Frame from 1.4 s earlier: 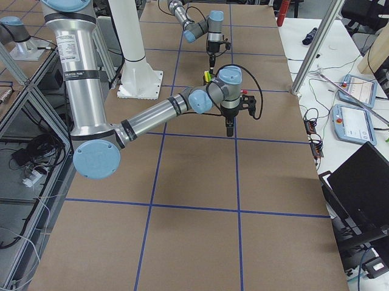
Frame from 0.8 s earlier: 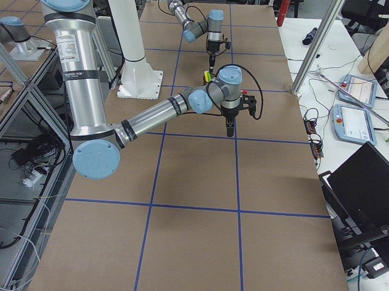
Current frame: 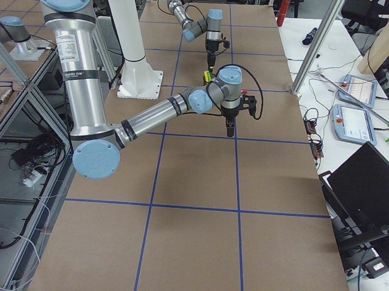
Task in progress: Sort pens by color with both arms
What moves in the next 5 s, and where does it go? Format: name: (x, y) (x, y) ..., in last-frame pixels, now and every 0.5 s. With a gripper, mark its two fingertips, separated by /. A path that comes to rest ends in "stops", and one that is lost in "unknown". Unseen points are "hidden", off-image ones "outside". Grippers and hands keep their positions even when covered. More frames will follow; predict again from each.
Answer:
green highlighter pen: (208, 82) (208, 82) (208, 82) (208, 82) (219, 73) (229, 64) (237, 59) (239, 62) (241, 66) (243, 70) (243, 77)
robot's left gripper: (210, 71)/(211, 73) (209, 72)/(210, 73) (209, 72)/(209, 73) (208, 72)/(209, 72) (210, 64)/(211, 64) (222, 52)/(222, 52) (233, 52)/(234, 52) (232, 60)/(232, 61) (236, 66)/(236, 67) (240, 69)/(240, 69) (239, 72)/(240, 72)

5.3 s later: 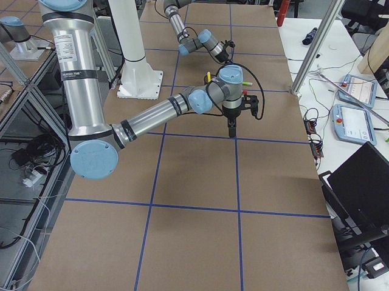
robot's left gripper: (238, 73)/(239, 73) (236, 72)/(238, 73) (233, 66)/(235, 67) (233, 54)/(236, 56) (236, 37)/(237, 40) (234, 27)/(235, 31) (233, 23)/(233, 27) (234, 15)/(233, 19) stops
robot's right gripper: (232, 121)/(232, 137) (232, 121)/(232, 136) (232, 120)/(233, 135) (235, 113)/(234, 129) (236, 91)/(233, 105) (225, 73)/(221, 84) (217, 64)/(214, 72) (211, 67)/(211, 73) (209, 71)/(209, 75) stops

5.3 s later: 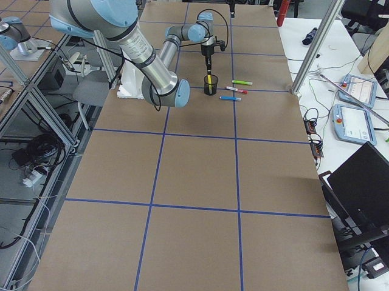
yellow highlighter pen: (210, 83) (211, 79) (217, 72) (227, 63) (234, 62) (240, 64) (246, 66) (246, 68) (243, 71) (241, 73) (240, 75)
robot's right gripper: (209, 73)/(209, 75) (209, 70)/(210, 72) (214, 62)/(214, 64) (226, 51)/(226, 53) (238, 47)/(239, 49) (239, 52)/(240, 54) (242, 57)/(243, 58) (238, 64)/(239, 65) (237, 65)/(239, 66) (236, 65)/(238, 66) (234, 63)/(238, 66)

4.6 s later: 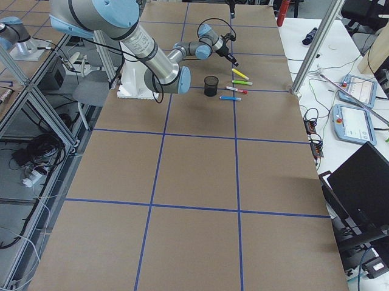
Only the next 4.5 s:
robot's left gripper: (234, 14)/(233, 18) (234, 14)/(234, 18) (235, 14)/(234, 18) (236, 12)/(235, 16) (237, 5)/(236, 11) outside/(231, 5) outside/(225, 3) stops
robot's right gripper: (236, 65)/(238, 66) (234, 62)/(238, 65) (235, 57)/(241, 63) (241, 70)/(247, 79) (252, 105)/(255, 119) (256, 146)/(260, 163) (248, 164)/(252, 183) (241, 170)/(245, 189) stops

